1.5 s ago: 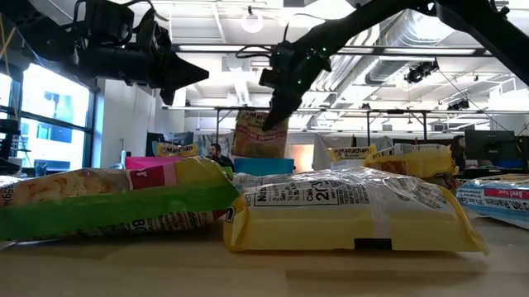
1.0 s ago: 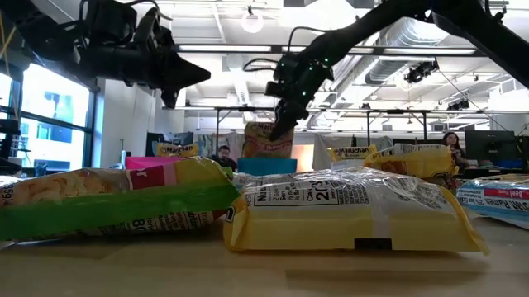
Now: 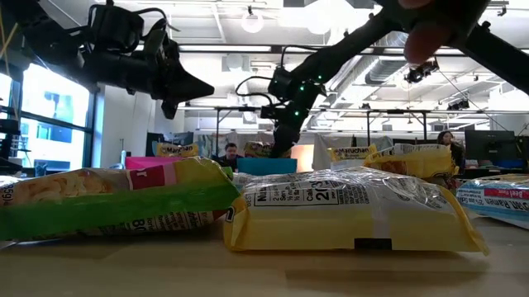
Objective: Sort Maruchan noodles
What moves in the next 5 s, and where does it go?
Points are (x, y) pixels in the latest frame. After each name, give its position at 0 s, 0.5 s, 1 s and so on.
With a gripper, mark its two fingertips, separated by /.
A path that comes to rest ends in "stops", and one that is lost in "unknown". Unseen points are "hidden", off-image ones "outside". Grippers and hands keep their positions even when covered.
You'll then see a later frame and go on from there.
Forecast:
green-edged lime chili shrimp ramen packet: (114, 200) (114, 200) (114, 200) (114, 200) (114, 200) (114, 200) (114, 200) (116, 200) (117, 199) (120, 200) (189, 174)
yellow creamy chicken ramen packet: (351, 212) (351, 212) (351, 212) (351, 212) (351, 212) (351, 212) (352, 212) (353, 213) (355, 214) (359, 214) (363, 211)
robot's left gripper: (214, 91)/(214, 91) (214, 92)/(214, 92) (214, 92)/(214, 92) (214, 92)/(214, 92) (214, 93)/(214, 93) (215, 88)/(215, 88) (205, 95)/(205, 95) (190, 126)/(183, 113) (216, 182)/(207, 168) (202, 193)/(196, 188) (234, 136)/(234, 136)
robot's right gripper: (271, 161)/(272, 157) (271, 152)/(272, 149) (259, 139)/(260, 139) (257, 144)/(258, 144) (256, 131)/(257, 131) (264, 101)/(264, 101) (282, 97)/(282, 97) (309, 111)/(309, 111) (309, 108)/(309, 108) stops

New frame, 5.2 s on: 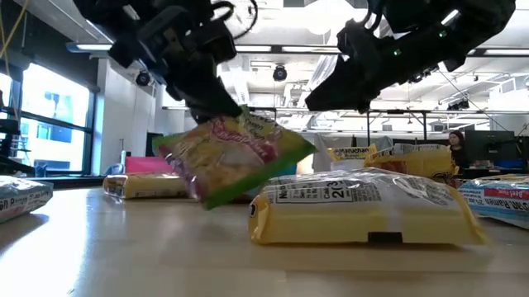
green-edged lime chili shrimp ramen packet: (233, 157) (249, 136) (240, 129) (245, 128) (254, 125) (257, 113) (261, 102) (264, 118) (267, 141) (268, 155) (267, 157)
robot's left gripper: (240, 114)/(240, 114) (253, 86)/(253, 86) (258, 83)/(258, 83) (259, 84)/(259, 84) (262, 80)/(262, 80) (261, 76)/(262, 75) (228, 58)/(228, 54) (210, 74)/(210, 73) (210, 78)/(210, 78) (209, 82)/(209, 82) (209, 84)/(209, 84)
robot's right gripper: (306, 101)/(308, 108) (281, 83)/(285, 107) (259, 105)/(265, 131) (250, 99)/(258, 123) (244, 100)/(250, 124) (244, 101)/(246, 111) (253, 93)/(254, 101) (264, 123)/(263, 123) (265, 152)/(263, 151) (264, 159)/(263, 157) (264, 158)/(261, 155)

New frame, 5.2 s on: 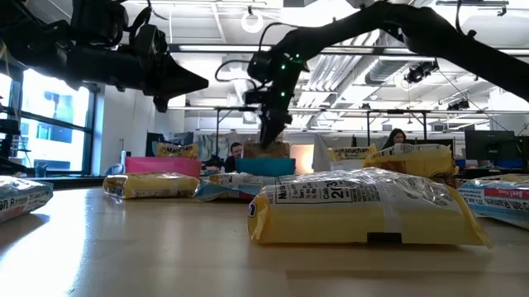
teal plastic bin: (265, 172) (265, 172) (265, 172) (265, 172) (265, 172) (264, 172) (260, 172) (257, 172) stops
robot's left gripper: (209, 84)/(209, 84) (209, 84)/(209, 84) (209, 85)/(209, 85) (209, 85)/(209, 85) (208, 91)/(208, 91) (207, 94)/(207, 94) stops
robot's right gripper: (264, 146)/(262, 143) (267, 134)/(266, 134) (257, 164)/(257, 164) (254, 164)/(254, 164) (255, 177)/(255, 177) (253, 173)/(253, 173) (249, 168)/(249, 168) (234, 161)/(234, 161) (233, 157)/(233, 157) (245, 144)/(245, 144) (253, 122)/(253, 122)

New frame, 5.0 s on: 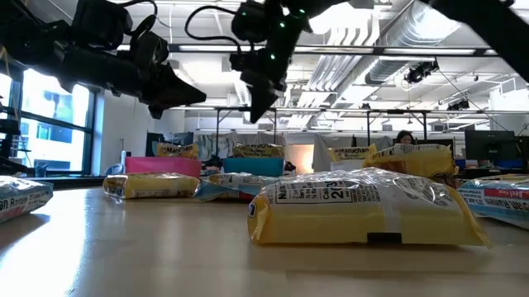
yellow creamy chicken ramen packet: (411, 163) (411, 163) (411, 163) (411, 163) (402, 163) (396, 163) (392, 162) (388, 162) (386, 163) (385, 164) (389, 166)
robot's left gripper: (206, 98)/(206, 98) (230, 98)/(230, 98) (311, 129)/(313, 126) (322, 136)/(326, 133) (321, 136)/(325, 132) (324, 132)/(327, 129) (339, 120)/(338, 124) (341, 145)/(339, 151) (340, 148)/(345, 145) (340, 148)/(345, 144) (345, 160)/(351, 157)
robot's right gripper: (253, 122)/(253, 122) (306, 114)/(306, 114) (352, 99)/(352, 99) (466, 140)/(460, 141) (450, 172)/(434, 156) (414, 162)/(413, 162) (391, 157)/(391, 157) (377, 151)/(377, 151) (370, 146)/(370, 146) (364, 141)/(364, 141) (362, 139)/(361, 139)

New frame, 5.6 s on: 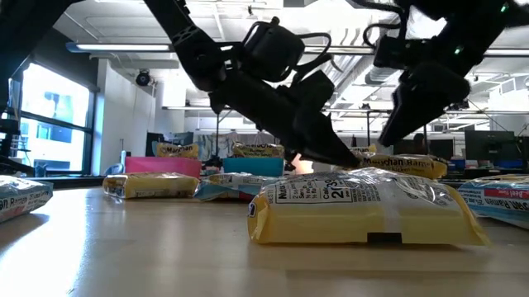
yellow creamy chicken ramen packet: (394, 168) (393, 155) (391, 148) (389, 144) (376, 104) (366, 113) (364, 144) (364, 156) (362, 160) (360, 163) (359, 166)
robot's left gripper: (356, 164)/(356, 164) (365, 132)/(365, 132) (367, 118)/(367, 118) (365, 111)/(366, 110) (314, 80)/(314, 77) (281, 89)/(281, 89) stops
robot's right gripper: (385, 144)/(382, 142) (392, 135)/(394, 127) (391, 163)/(395, 145) (389, 152)/(390, 148) (382, 105)/(381, 102) (368, 110)/(366, 108) (365, 149)/(362, 148) (362, 156)/(359, 155) (357, 161)/(354, 157) (358, 154)/(356, 149) (364, 128)/(363, 126)

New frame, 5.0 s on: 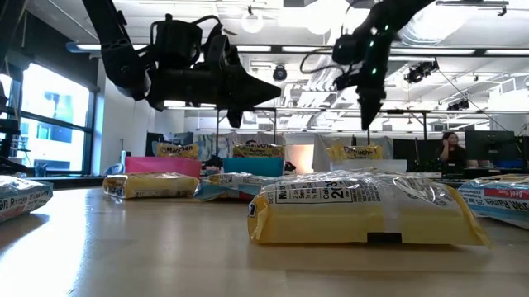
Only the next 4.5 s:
yellow creamy chicken ramen packet: (364, 209) (364, 209) (364, 209) (364, 209) (364, 209) (364, 209) (364, 209) (358, 208) (334, 207) (334, 207)
blue-edged beef ramen packet: (506, 200) (506, 200) (506, 200) (506, 200) (506, 201) (506, 202) (498, 198) (449, 175) (344, 148) (325, 130)
robot's left gripper: (281, 92)/(281, 92) (278, 104)/(278, 104) (279, 106)/(279, 106) (280, 105)/(280, 105) (279, 107)/(279, 106) (279, 109)/(279, 109) (279, 108)/(279, 108) (280, 107)/(281, 105) (296, 119)/(301, 102) (302, 112)/(308, 95)
robot's right gripper: (364, 128)/(363, 126) (369, 99)/(369, 99) (381, 105)/(381, 105) (401, 100)/(401, 101) (491, 123)/(476, 157) outside/(508, 214) (499, 191)/(496, 193) (410, 157)/(410, 157) (337, 117)/(337, 117) (323, 91)/(323, 91)

